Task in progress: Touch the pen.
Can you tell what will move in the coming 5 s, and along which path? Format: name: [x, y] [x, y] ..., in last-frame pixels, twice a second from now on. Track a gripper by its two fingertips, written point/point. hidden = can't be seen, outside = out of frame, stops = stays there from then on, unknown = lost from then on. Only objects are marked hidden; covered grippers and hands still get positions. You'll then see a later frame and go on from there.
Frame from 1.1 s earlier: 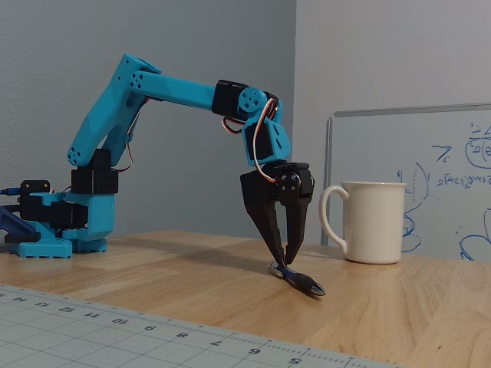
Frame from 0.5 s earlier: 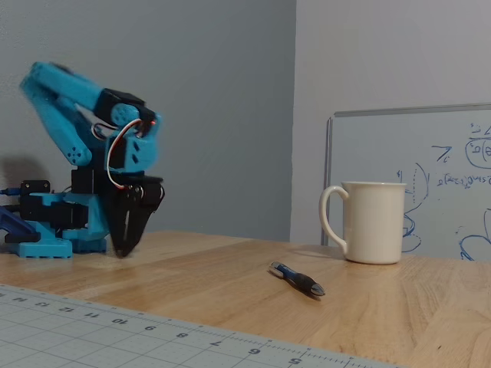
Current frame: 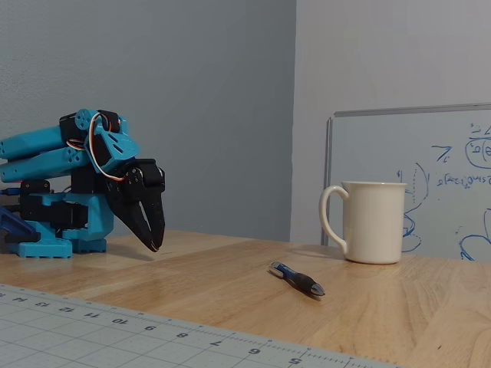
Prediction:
black robot gripper: [154, 251]/[158, 248] [166, 242]/[170, 238] [200, 219]/[203, 214] [239, 217]/[243, 212] [277, 246]/[281, 242] [287, 266]/[292, 261] [286, 272]/[291, 267] [290, 273]/[296, 268] [302, 269]/[307, 265] [310, 274]/[316, 269] [308, 275]/[313, 271]

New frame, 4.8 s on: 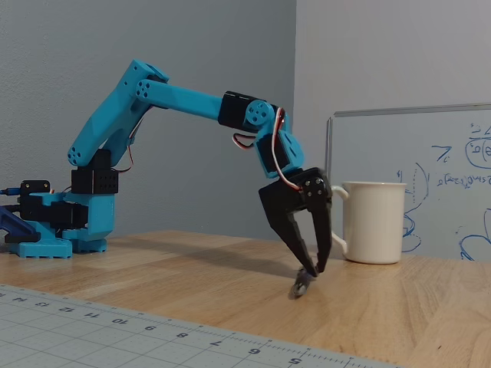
blue and black pen: [303, 281] [296, 279] stops
black robot gripper: [315, 277]/[321, 272] [297, 273]/[302, 270] [292, 275]/[298, 273] [292, 275]/[298, 273] [299, 255]/[305, 251] [293, 258]/[298, 254] [292, 261]/[298, 257] [293, 261]/[298, 257] [293, 261]/[298, 257] [290, 268]/[295, 264] [289, 272]/[295, 268]

